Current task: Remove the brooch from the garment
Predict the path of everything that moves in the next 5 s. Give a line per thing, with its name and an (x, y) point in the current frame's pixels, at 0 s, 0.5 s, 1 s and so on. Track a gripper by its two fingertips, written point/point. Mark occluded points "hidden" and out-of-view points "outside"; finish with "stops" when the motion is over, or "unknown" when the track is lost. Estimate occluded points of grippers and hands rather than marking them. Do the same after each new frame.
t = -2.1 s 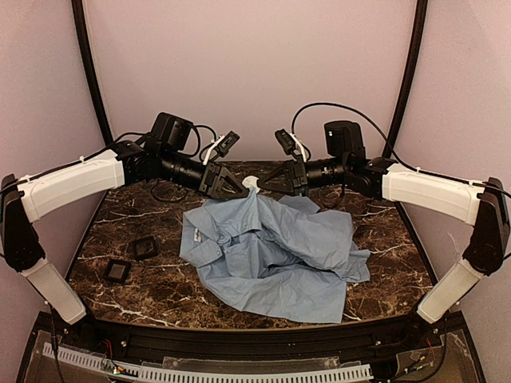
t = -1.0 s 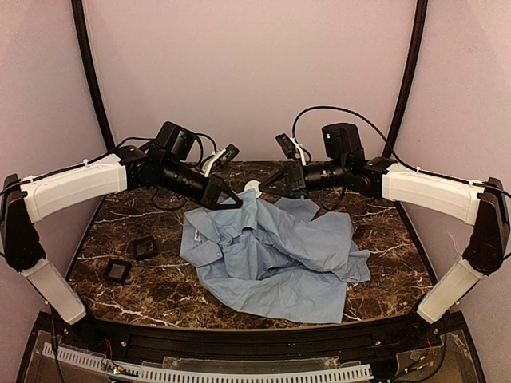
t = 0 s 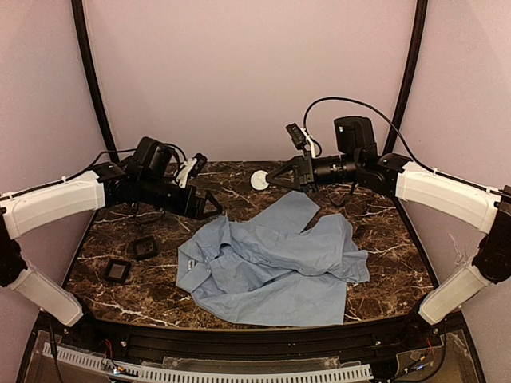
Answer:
round white-backed brooch: (259, 180) (251, 176) (241, 182) (238, 183) (234, 182) (232, 180) (229, 177) (232, 180) stops
left gripper: (222, 212)/(209, 192) (217, 177)/(213, 173) (227, 179)/(224, 174) (231, 185)/(230, 182) (230, 185)/(229, 183) (227, 182)/(226, 180) (225, 179)/(224, 177) (229, 182)/(228, 180) (231, 184)/(230, 182) stops
right gripper: (266, 180)/(267, 177) (257, 175)/(258, 172) (248, 180)/(249, 178) (244, 182)/(245, 180) (240, 182)/(241, 179) (239, 180)/(241, 177) (240, 179)/(244, 174) (232, 188)/(240, 178) stops

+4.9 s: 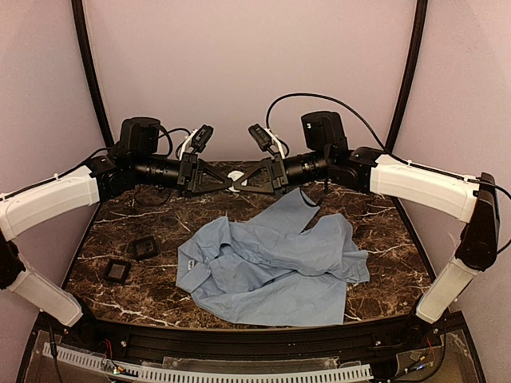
round white-backed brooch: (236, 181) (237, 182) (240, 182) (241, 184) (239, 186) (236, 189) (218, 200) (185, 218) (153, 235) (141, 243) (140, 244)
left gripper: (233, 184)/(232, 181) (234, 184)/(233, 182) (238, 184)/(237, 182) (238, 186)/(237, 183) (236, 188)/(235, 186) (233, 191)/(233, 189) (215, 202)/(215, 200) (183, 219)/(185, 218) (151, 237)/(154, 236) (139, 244)/(143, 244) (137, 245)/(142, 245)
right gripper: (233, 186)/(241, 178) (234, 187)/(242, 179) (238, 186)/(245, 179) (242, 183)/(249, 176) (247, 177)/(253, 171) (252, 171)/(256, 166) (259, 169)/(262, 165) (267, 171)/(271, 167) (274, 173)/(279, 169) (280, 176)/(285, 172) (279, 177)/(284, 172)

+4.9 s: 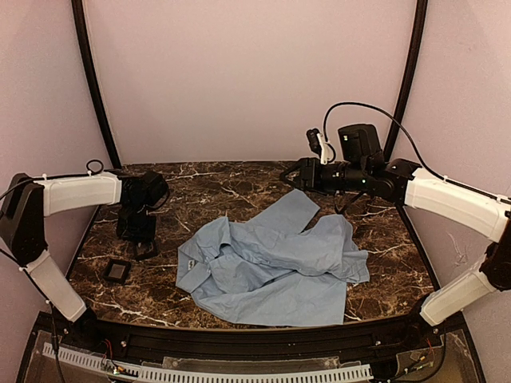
left gripper: (137, 245)/(142, 245) (137, 246)/(141, 246) (137, 247)/(144, 247) (135, 247)/(148, 247) (131, 245)/(152, 244) (132, 228)/(159, 223) (196, 196)/(182, 177) (212, 209)/(201, 192) (226, 221)/(219, 209) (209, 238)/(208, 234) (218, 236)/(212, 224)
right gripper: (279, 176)/(284, 172) (278, 179)/(283, 174) (278, 179)/(283, 174) (277, 179)/(283, 174) (277, 179)/(283, 174) (275, 184)/(285, 175) (269, 203)/(281, 190) (260, 225)/(268, 216) (252, 248)/(256, 242) (264, 269)/(267, 265) (252, 254)/(257, 244)

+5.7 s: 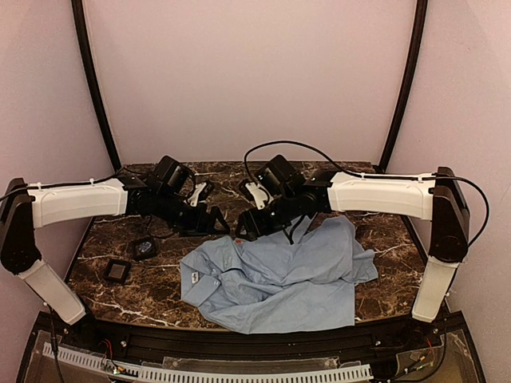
light blue shirt: (279, 274) (279, 275) (276, 278) (276, 280) (275, 281) (275, 282) (272, 274) (280, 262) (281, 257) stops
orange and green flower brooch: (238, 245) (237, 246) (227, 253) (225, 261) (226, 262) (226, 262) (237, 227) (242, 198) (239, 191) stops
left gripper: (229, 233)/(217, 210) (231, 244)/(229, 240) (217, 258)/(217, 255) (219, 272)/(218, 269) (220, 272)/(219, 269) (220, 271)/(220, 268) (222, 245)/(217, 234) (220, 190)/(214, 183) (226, 183)/(223, 177) (228, 184)/(224, 179) (232, 192)/(223, 183)
right gripper: (236, 235)/(244, 218) (249, 238)/(256, 223) (233, 236)/(239, 220) (221, 246)/(227, 230) (220, 258)/(224, 245) (224, 256)/(226, 252) (233, 223)/(235, 220) (240, 190)/(241, 188) (238, 182)/(239, 179) stops

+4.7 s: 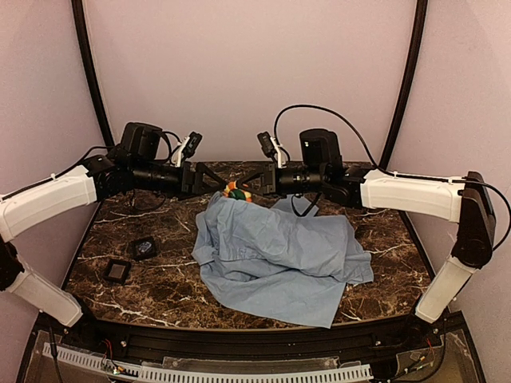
orange and green flower brooch: (237, 193) (238, 192) (239, 191) (243, 194) (252, 207) (261, 225) (267, 239) (266, 238) (263, 232) (266, 197) (255, 179)
left gripper: (228, 187)/(222, 181) (235, 195)/(224, 184) (234, 202)/(228, 195) (232, 205)/(230, 202) (239, 214)/(238, 211) (248, 228)/(247, 224) (254, 240)/(253, 237) (254, 241)/(253, 237) (252, 235)/(252, 232) (250, 207)/(250, 204) (237, 186)/(236, 182)
right gripper: (236, 184)/(238, 182) (238, 181)/(240, 179) (239, 180)/(241, 178) (243, 183)/(245, 180) (263, 198)/(273, 187) (270, 216)/(283, 202) (261, 231)/(270, 218) (256, 237)/(264, 227) (255, 231)/(259, 227) (260, 195)/(264, 193) (248, 177)/(253, 175)

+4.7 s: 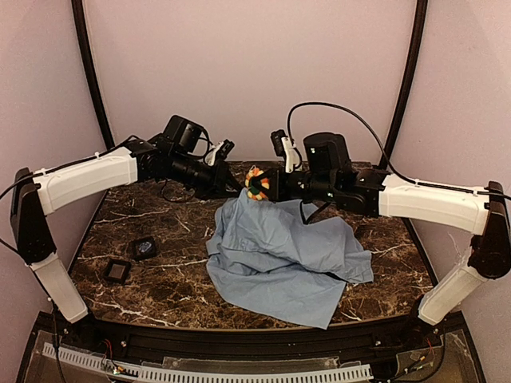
light blue shirt: (285, 255) (280, 248) (279, 236) (272, 215) (269, 218) (269, 221) (267, 222) (265, 223) (266, 217) (263, 205) (261, 200)
orange and green flower brooch: (258, 184) (252, 173) (269, 146) (275, 121) (274, 120) (272, 123) (263, 129) (254, 135) (261, 123) (270, 99) (274, 89)
left gripper: (243, 192)/(242, 188) (232, 180)/(230, 176) (229, 153)/(214, 164) (235, 122)/(233, 118) (245, 128)/(243, 123) (252, 141)/(250, 137) (250, 143)/(249, 139) (248, 144)/(248, 141) (242, 129)/(239, 130) (223, 87)/(216, 99) (224, 75)/(214, 91)
right gripper: (250, 182)/(255, 180) (247, 172)/(252, 170) (263, 145)/(269, 143) (268, 119)/(274, 119) (268, 117)/(273, 117) (265, 121)/(270, 121) (257, 128)/(262, 127) (248, 134)/(254, 132) (254, 120)/(259, 120) (262, 95)/(267, 96) (267, 85)/(271, 86)

